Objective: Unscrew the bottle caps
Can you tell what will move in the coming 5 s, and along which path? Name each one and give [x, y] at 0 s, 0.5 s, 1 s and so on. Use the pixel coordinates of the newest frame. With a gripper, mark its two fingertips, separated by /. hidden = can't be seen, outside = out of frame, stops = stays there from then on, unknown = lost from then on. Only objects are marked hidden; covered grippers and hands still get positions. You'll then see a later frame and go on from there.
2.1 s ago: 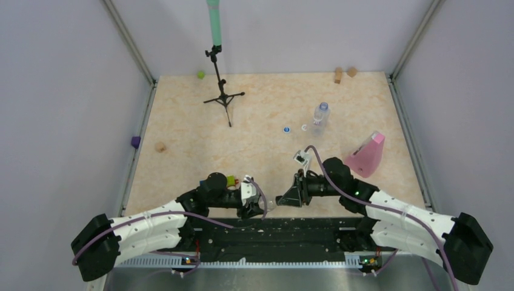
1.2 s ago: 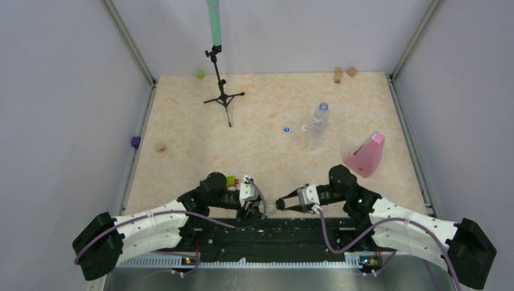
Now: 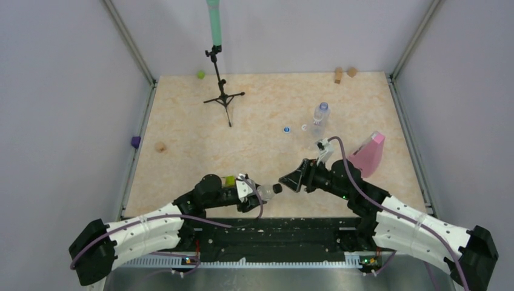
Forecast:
robot's right gripper: [280, 179]/[290, 177] [276, 185]/[282, 185] [273, 188]/[276, 187] [272, 188]/[275, 187] [272, 191]/[274, 187] [274, 195]/[274, 188] [274, 196]/[273, 188] [280, 192]/[285, 173] [274, 178]/[283, 174] [273, 182]/[278, 181] [271, 186]/[275, 184]

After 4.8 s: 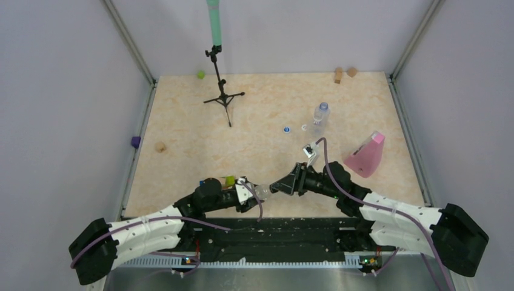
robot's right gripper: [272, 185]/[276, 184] [272, 186]/[274, 185] [272, 192]/[274, 188] [273, 199]/[273, 193] [274, 191]/[277, 178] [276, 185]/[285, 176] [278, 179]/[292, 176] [273, 182]/[282, 182] [271, 184]/[275, 183] [280, 188]/[284, 186] [272, 187]/[279, 184]

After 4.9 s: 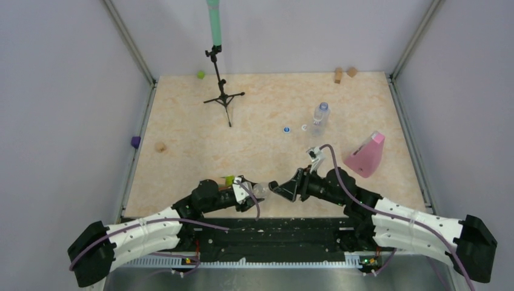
small clear plastic bottle: [257, 191] [256, 191] [257, 197] [258, 203] [256, 197] [254, 191] [253, 189] [253, 192] [254, 198] [251, 195] [247, 198]
black bottle cap: [273, 186] [272, 186] [273, 193] [274, 200] [272, 192] [270, 184] [269, 182] [268, 186] [270, 195] [268, 194] [264, 200]
robot's left gripper: [260, 186]/[264, 198] [261, 186]/[264, 198] [263, 190]/[265, 203] [264, 202]/[265, 215] [261, 193]/[264, 205] [258, 183]/[262, 196] [257, 183]/[262, 195] [257, 185]/[262, 197] [259, 193]/[260, 205] [258, 188]/[254, 200] [254, 196]/[248, 208]
robot's right gripper: [274, 188]/[281, 185] [270, 186]/[274, 184] [271, 192]/[272, 188] [273, 206]/[271, 200] [273, 200]/[274, 179] [268, 176]/[278, 171] [266, 180]/[273, 179] [266, 184]/[269, 182] [269, 198]/[268, 191] [269, 196]/[266, 190] [269, 196]/[266, 182]

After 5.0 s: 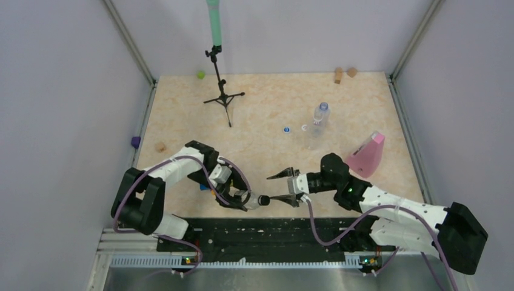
black bottle cap: [263, 200] [259, 194] [258, 193] [256, 191] [256, 191] [266, 191] [271, 158] [270, 144] [271, 140] stops
robot's left gripper: [254, 196]/[248, 208] [248, 192]/[243, 205] [248, 191]/[243, 204] stops
robot's right gripper: [269, 196]/[266, 179] [268, 177]/[274, 162] [254, 180]/[264, 176] [252, 185]/[261, 184] [255, 189]/[259, 188] [262, 193]/[264, 187] [272, 149]/[277, 147] [265, 141]/[269, 139] [262, 140]/[274, 137] [265, 146]/[277, 141] [250, 183]/[260, 173]

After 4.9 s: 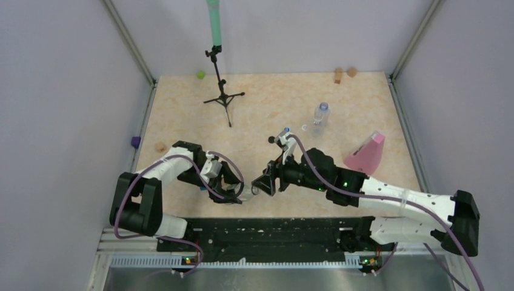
small clear plastic bottle: [242, 193] [242, 193] [242, 193] [245, 193] [275, 152] [282, 136] [284, 138] stops
robot's left gripper: [246, 188]/[242, 201] [246, 188]/[242, 201] [246, 187]/[242, 200] [248, 181]/[240, 205] [246, 162]/[240, 188] [237, 155]/[234, 187] [220, 149]/[224, 180] [200, 138]/[211, 166] [198, 139]/[209, 165] [181, 144]/[202, 166] [168, 141]/[190, 157]
robot's right gripper: [253, 181]/[262, 171] [246, 187]/[254, 178] [247, 191]/[254, 184] [252, 190]/[256, 187] [279, 151]/[284, 150] [283, 129]/[288, 128] [284, 131]/[289, 129] [283, 134]/[288, 132] [281, 135]/[288, 131] stops

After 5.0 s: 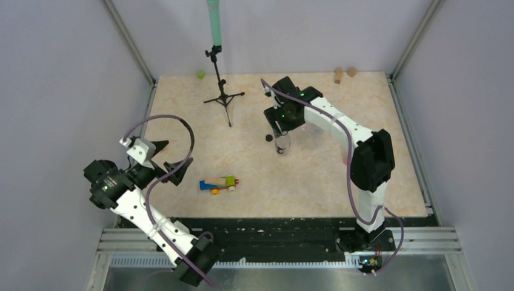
robot's left gripper: [169, 141]/[191, 157] [198, 154]/[216, 178] [193, 149]/[210, 170] [204, 148]/[210, 162] [246, 185]/[235, 212] [247, 155]/[238, 188] [254, 135]/[245, 168] [245, 185]/[233, 216] [241, 164]/[241, 195] [214, 126]/[236, 145] [200, 139]/[223, 140]
robot's right gripper: [277, 136]/[290, 129] [276, 132]/[291, 125] [278, 134]/[293, 127] [275, 134]/[291, 127] [278, 141]/[294, 134] [277, 142]/[293, 134] [277, 142]/[293, 134] [277, 142]/[293, 135] [276, 143]/[292, 135] [278, 141]/[294, 134] [302, 150]/[322, 146]

